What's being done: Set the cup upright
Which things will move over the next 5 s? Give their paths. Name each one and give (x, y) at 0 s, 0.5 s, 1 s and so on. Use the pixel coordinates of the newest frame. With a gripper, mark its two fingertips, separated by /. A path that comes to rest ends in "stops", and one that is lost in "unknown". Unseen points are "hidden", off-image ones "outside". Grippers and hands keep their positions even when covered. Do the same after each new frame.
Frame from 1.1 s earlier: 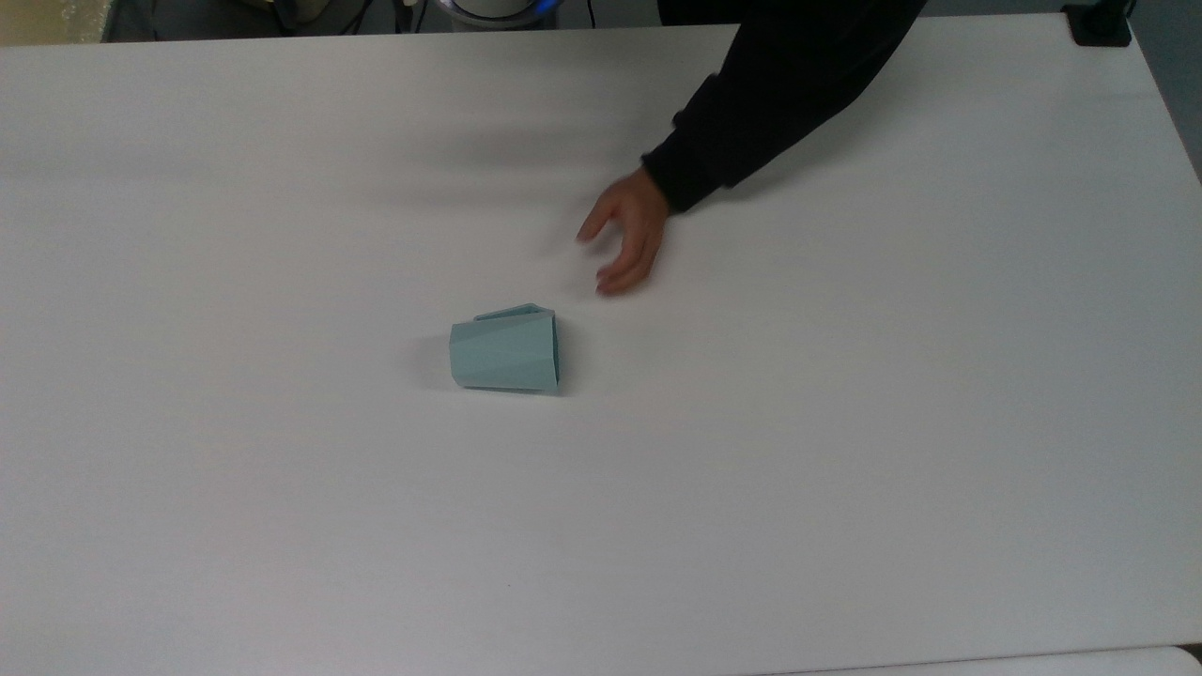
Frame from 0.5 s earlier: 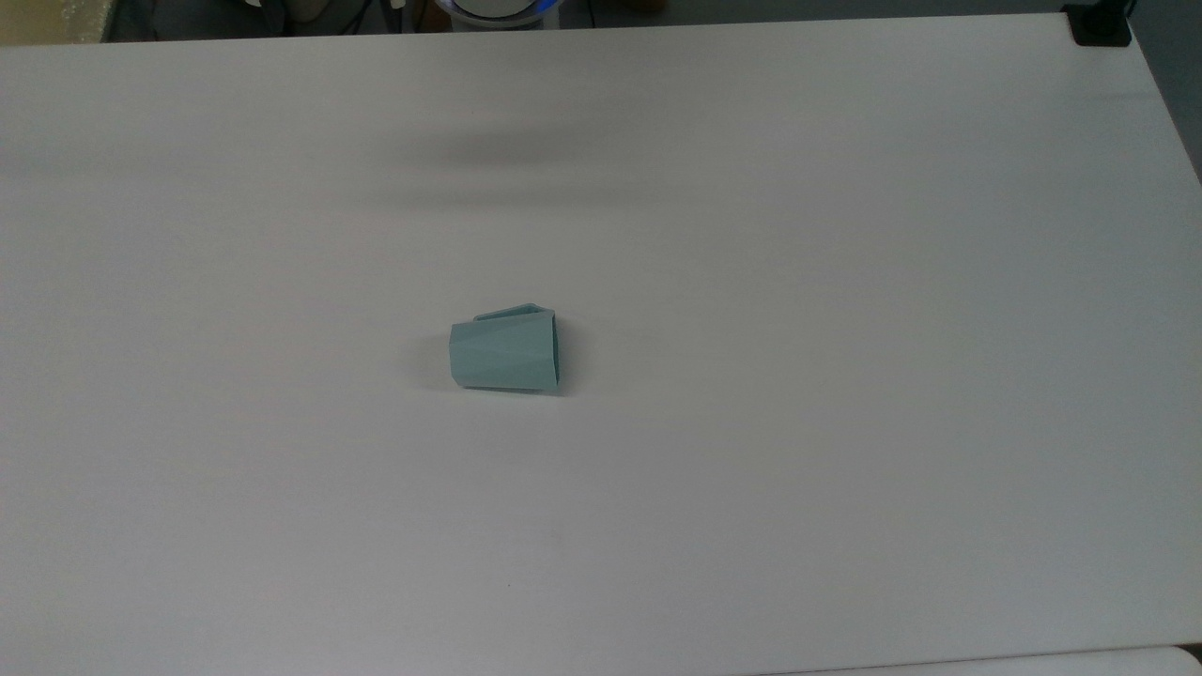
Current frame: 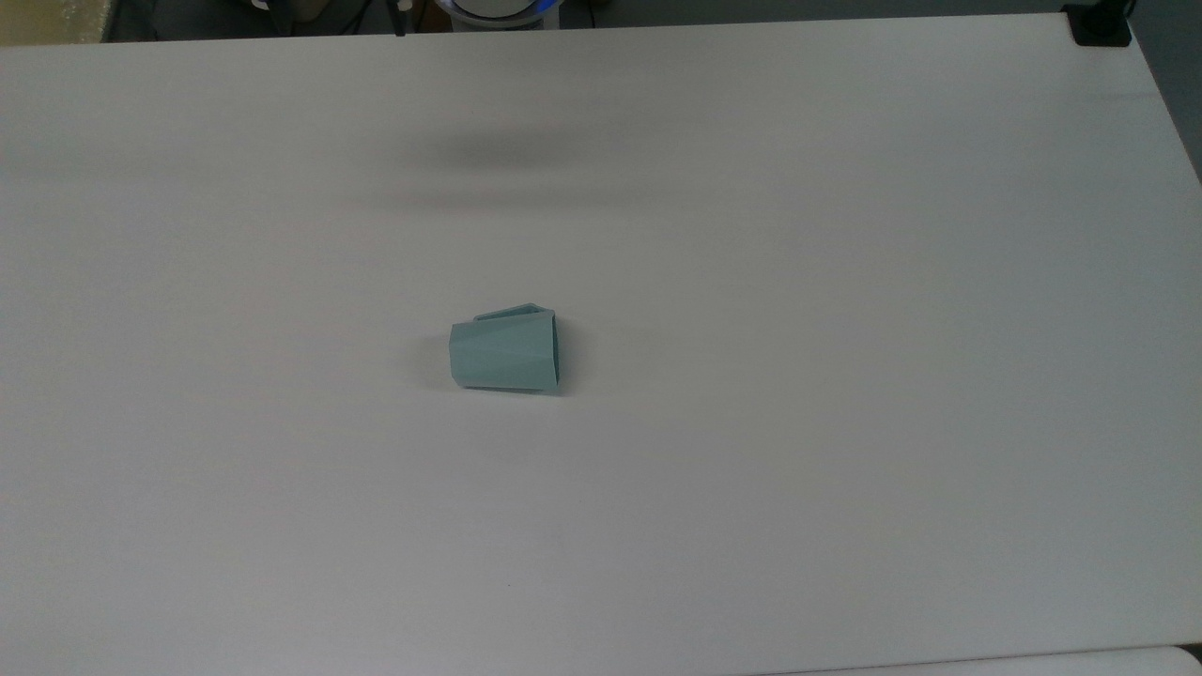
teal hexagonal cup: (505, 351) (505, 351) (505, 351) (505, 351) (505, 351) (505, 351) (505, 351) (505, 351) (496, 352) (493, 349) (497, 303)
black robot gripper: (280, 24)/(400, 36) (363, 88)/(478, 119) (483, 154)/(571, 206) (548, 212)/(611, 254) (565, 256)/(615, 289) (539, 288)/(587, 317) (511, 309)/(556, 336) (499, 325)/(536, 347) (493, 336)/(514, 349) (487, 337)/(499, 345) (473, 289)/(485, 297)

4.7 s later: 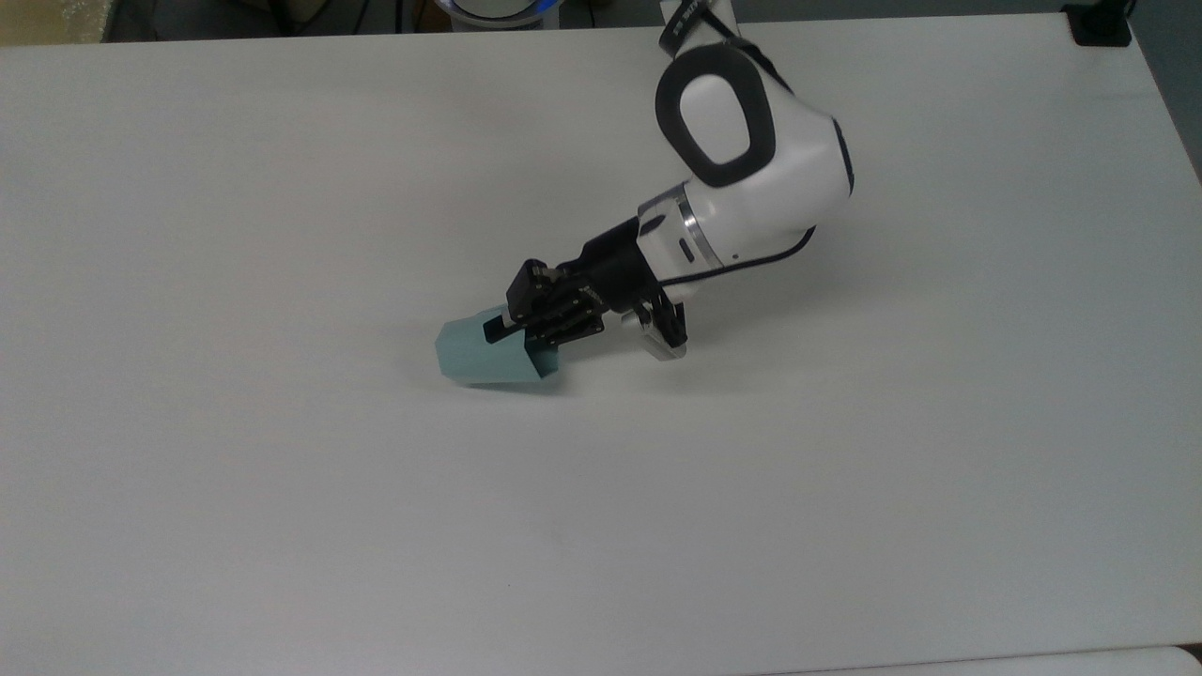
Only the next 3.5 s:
teal hexagonal cup: (498, 346) (496, 268) (520, 226) (498, 239) stops
black robot gripper: (486, 332)/(498, 340) (461, 253)/(474, 260) (488, 223)/(500, 225) (467, 236)/(478, 237) (454, 245)/(466, 247) (454, 252)/(468, 253) (418, 235)/(498, 255) (392, 169)/(485, 193)

